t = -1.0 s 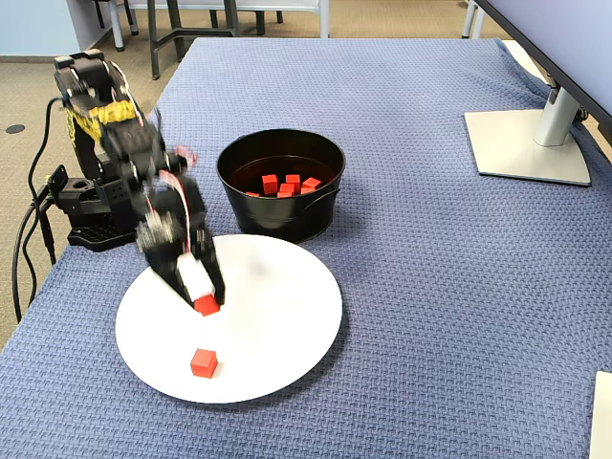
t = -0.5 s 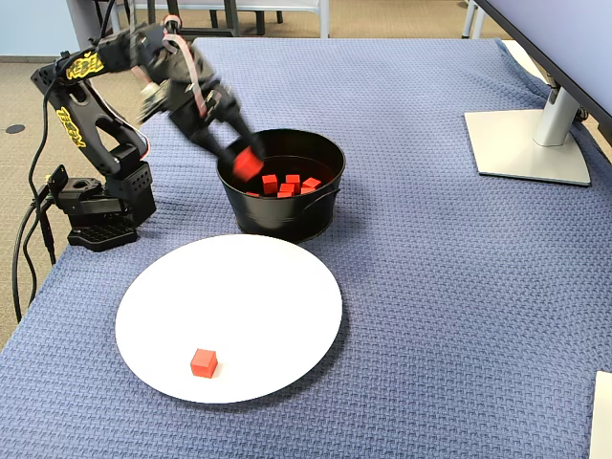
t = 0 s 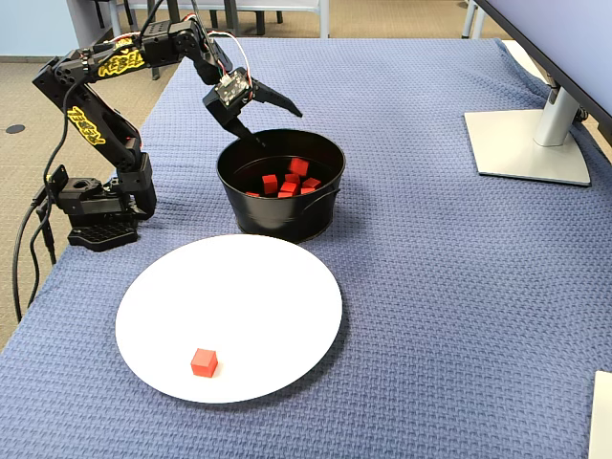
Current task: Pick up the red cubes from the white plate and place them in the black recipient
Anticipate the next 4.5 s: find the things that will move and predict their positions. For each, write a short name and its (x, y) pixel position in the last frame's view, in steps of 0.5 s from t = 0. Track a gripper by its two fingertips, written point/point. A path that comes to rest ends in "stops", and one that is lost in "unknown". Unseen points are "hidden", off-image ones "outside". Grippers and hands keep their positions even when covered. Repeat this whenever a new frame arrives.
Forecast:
red cube: (298, 167) (297, 172) (296, 177) (295, 182) stops
red cube: (204, 363) (204, 363) (204, 363) (204, 363) (204, 363) (203, 355) (213, 288) (259, 214) (273, 188) (268, 193)
gripper: (271, 148)/(298, 126) (192, 294)/(231, 276) (162, 347)/(193, 343) (183, 366)/(214, 362) (191, 369)/(216, 367) (191, 369)/(195, 368) (210, 292)/(214, 291) (250, 142)/(254, 140) (237, 160)/(256, 148) (201, 214)/(202, 214)

